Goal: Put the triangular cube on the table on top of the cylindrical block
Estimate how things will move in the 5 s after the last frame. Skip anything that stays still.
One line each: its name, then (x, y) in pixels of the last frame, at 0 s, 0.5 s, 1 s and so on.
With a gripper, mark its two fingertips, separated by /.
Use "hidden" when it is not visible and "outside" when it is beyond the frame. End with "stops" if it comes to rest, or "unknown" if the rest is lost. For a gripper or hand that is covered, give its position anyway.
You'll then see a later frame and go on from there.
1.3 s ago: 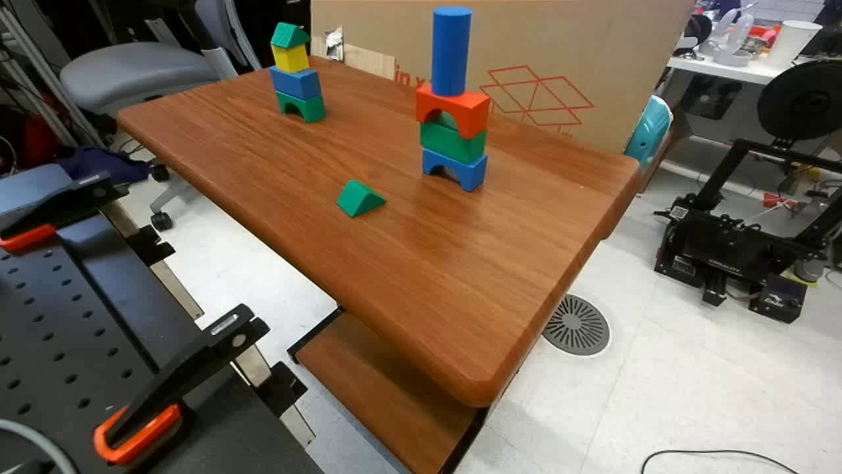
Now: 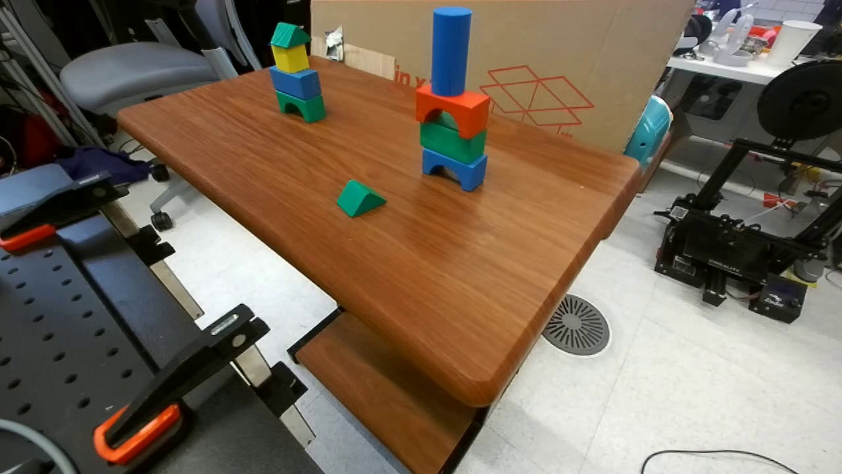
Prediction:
green triangular block: (359, 199) (359, 199) (359, 199) (359, 199) (359, 199) (359, 199) (359, 199) (359, 199) (346, 187) (330, 173) (318, 139)
black robot gripper: outside outside outside (220, 70)/(291, 89) (279, 128)/(349, 156) (302, 152)/(367, 184) (311, 165)/(371, 199) (320, 177)/(375, 213) (317, 174)/(362, 203) (311, 168)/(344, 188) (305, 140)/(330, 154)

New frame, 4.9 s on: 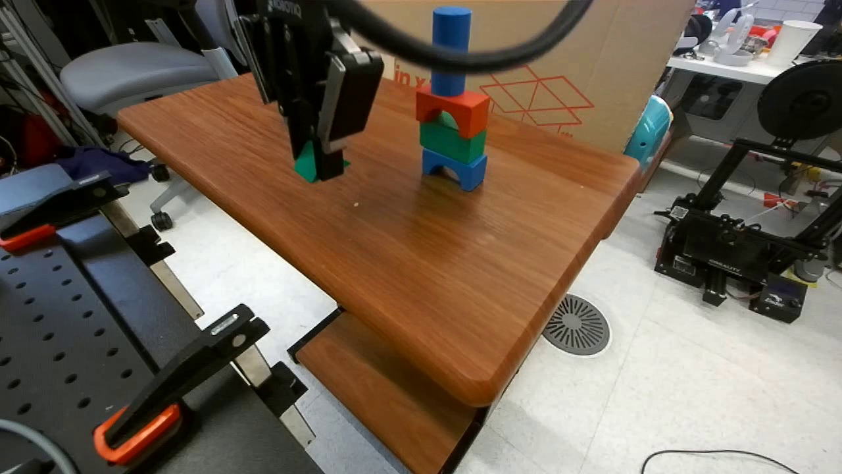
green triangular block: (318, 162) (327, 85) (341, 15) hidden hidden hidden hidden (450, 1) stops
black robot gripper: (307, 163)/(330, 176) (311, 88)/(339, 99) (322, 18)/(353, 28) outside outside outside outside (436, 2)/(465, 10) (430, 0)/(474, 9) outside outside

